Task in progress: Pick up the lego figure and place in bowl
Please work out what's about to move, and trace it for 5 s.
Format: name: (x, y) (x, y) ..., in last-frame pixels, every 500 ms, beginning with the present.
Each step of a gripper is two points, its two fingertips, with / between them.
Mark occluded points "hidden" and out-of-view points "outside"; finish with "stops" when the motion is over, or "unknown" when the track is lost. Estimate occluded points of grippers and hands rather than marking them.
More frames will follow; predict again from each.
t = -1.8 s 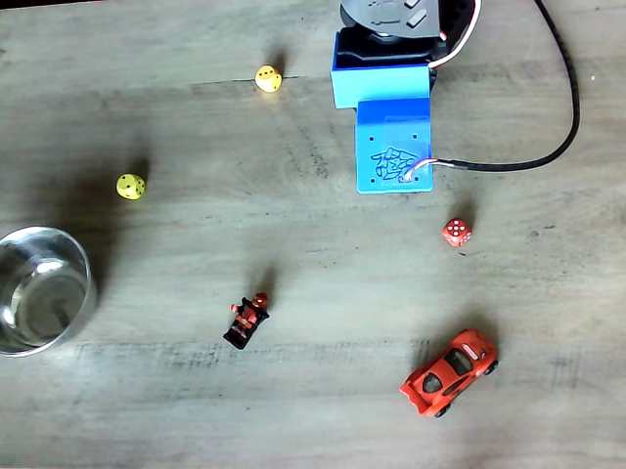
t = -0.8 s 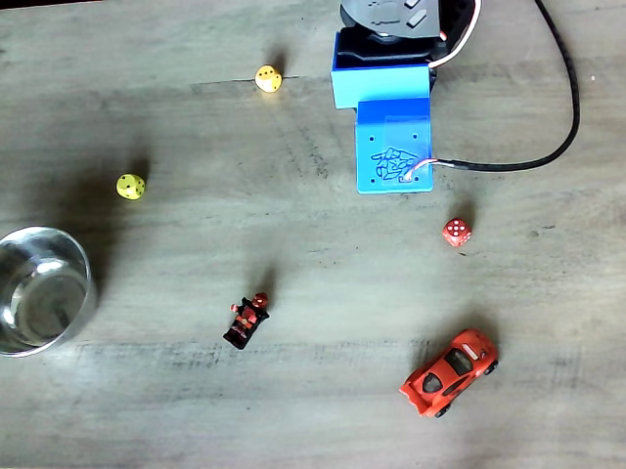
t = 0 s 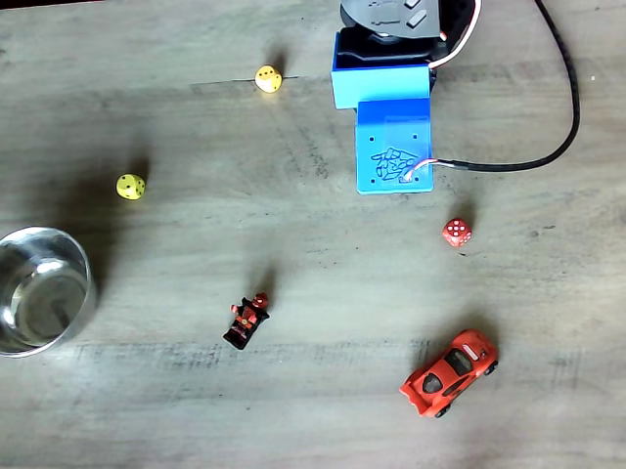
black robot gripper: (382, 176)/(388, 176) (382, 176)/(388, 176) (379, 187)/(384, 187) (375, 198)/(381, 198) (373, 206)/(379, 206) (352, 207)/(357, 208) (303, 234)/(309, 235) (244, 273)/(250, 275) (206, 288)/(213, 290) (195, 302)/(202, 304) (194, 310)/(201, 312)

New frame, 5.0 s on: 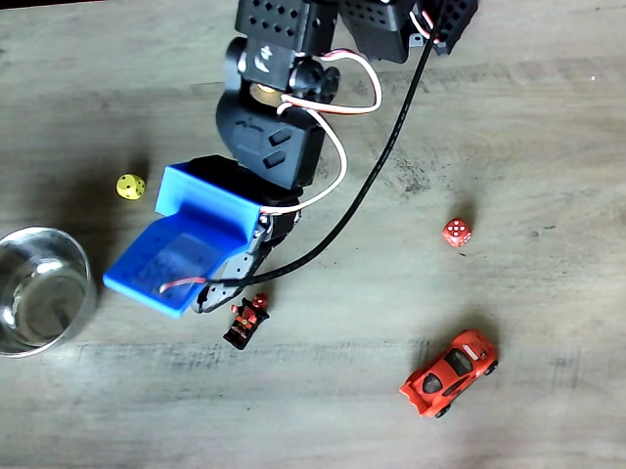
black robot gripper: (194, 310)/(201, 312) (191, 296)/(199, 297) (200, 300)/(208, 301) (209, 305)/(217, 305) (197, 303)/(232, 322) (202, 295)/(260, 327) (203, 306)/(266, 339) (204, 316)/(272, 350) (205, 319)/(273, 353) (205, 319)/(272, 352) (205, 319)/(262, 349)

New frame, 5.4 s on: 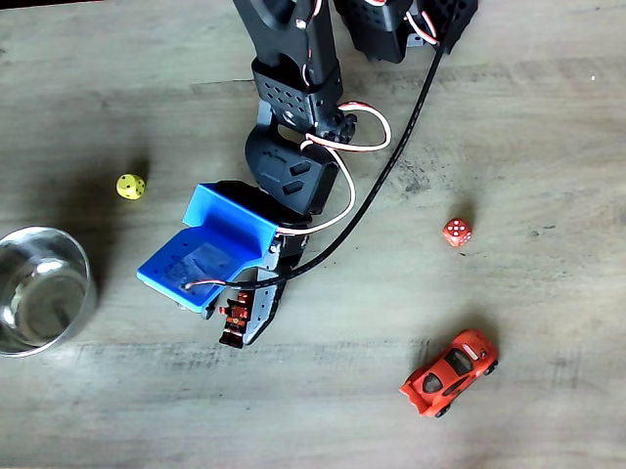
red and black lego figure: (236, 320) (236, 320) (227, 316) (217, 314) (170, 306) (95, 290) (54, 276) (21, 273) (22, 307) stops
black robot gripper: (205, 319)/(246, 344) (205, 319)/(246, 344) (205, 318)/(236, 338) (200, 319)/(225, 335) (152, 311)/(174, 329) (74, 292)/(92, 313) (33, 277)/(50, 299) (1, 265)/(17, 289) (0, 264)/(21, 300) (1, 263)/(14, 284) (1, 263)/(7, 268)

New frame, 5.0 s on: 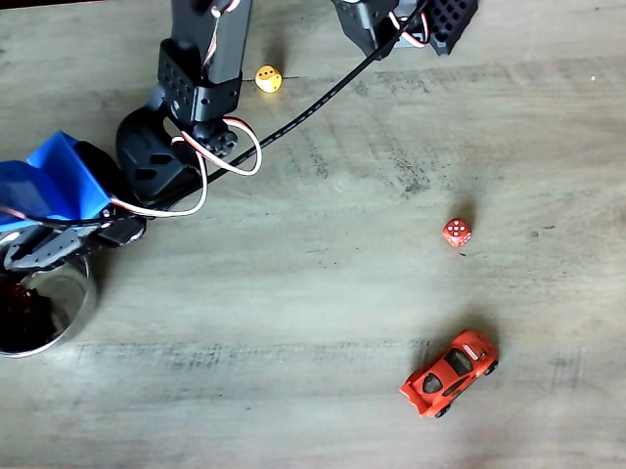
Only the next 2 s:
black robot gripper: (1, 263)/(7, 268) (42, 261)/(48, 266) (179, 234)/(185, 238) (295, 179)/(302, 182) (362, 157)/(368, 157)

